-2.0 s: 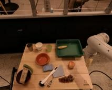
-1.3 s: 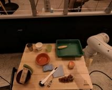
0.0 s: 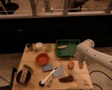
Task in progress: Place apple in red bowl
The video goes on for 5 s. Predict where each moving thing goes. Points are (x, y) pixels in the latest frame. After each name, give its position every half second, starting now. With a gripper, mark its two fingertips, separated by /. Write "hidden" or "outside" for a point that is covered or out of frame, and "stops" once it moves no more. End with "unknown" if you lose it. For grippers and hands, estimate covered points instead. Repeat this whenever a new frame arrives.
red apple: (71, 65) (71, 65) (71, 65) (71, 65) (71, 65) (71, 65) (71, 66) (72, 67) (74, 68) (75, 67) (74, 65)
robot's right gripper: (81, 69)/(75, 57) (79, 69)/(72, 58) (77, 71)/(71, 60) (76, 72)/(70, 61) (76, 72)/(69, 62) (76, 73)/(69, 63) (76, 74)/(70, 64) (76, 74)/(71, 66) (75, 72)/(73, 69) (75, 70)/(74, 69) (73, 67)/(73, 66)

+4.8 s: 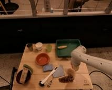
red apple: (75, 66) (72, 64) (69, 62) (66, 60) (61, 58) (58, 57) (54, 56) (50, 55) (48, 55) (46, 54) (46, 54)
robot's right gripper: (74, 68)/(73, 67) (71, 66)/(71, 65) (69, 64)/(69, 63) (65, 62)/(64, 61) (61, 60)/(60, 59) (57, 59)/(57, 59) (54, 58)/(54, 58) (52, 58)/(51, 57) (49, 57)/(48, 56) (47, 56)/(46, 56) (46, 57)/(46, 56)

